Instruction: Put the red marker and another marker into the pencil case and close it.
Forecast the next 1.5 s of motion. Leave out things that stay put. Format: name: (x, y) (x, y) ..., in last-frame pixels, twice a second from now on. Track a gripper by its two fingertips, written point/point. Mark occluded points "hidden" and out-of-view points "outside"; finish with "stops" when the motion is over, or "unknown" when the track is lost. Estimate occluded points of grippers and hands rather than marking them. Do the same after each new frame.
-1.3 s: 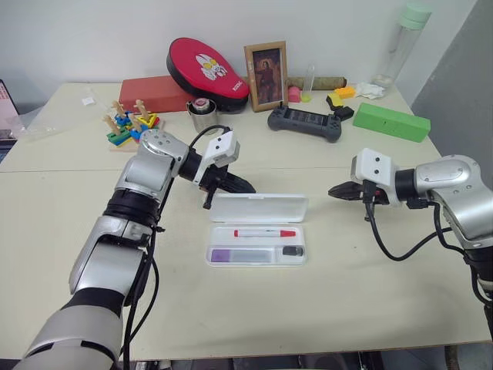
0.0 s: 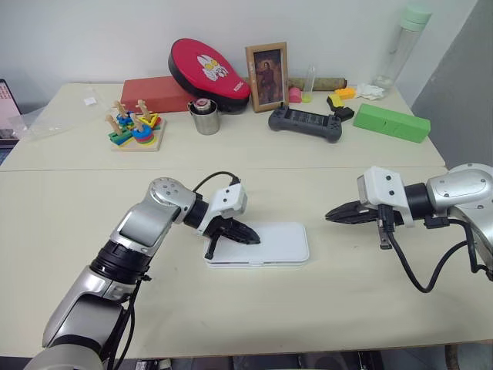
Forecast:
left gripper: (259, 243)/(260, 240) (259, 246)/(260, 243) (247, 220)/(248, 217) (226, 198)/(226, 196)
right gripper: (325, 218)/(325, 216) (324, 216)/(324, 213) (327, 210)/(327, 207) (331, 210)/(331, 207)

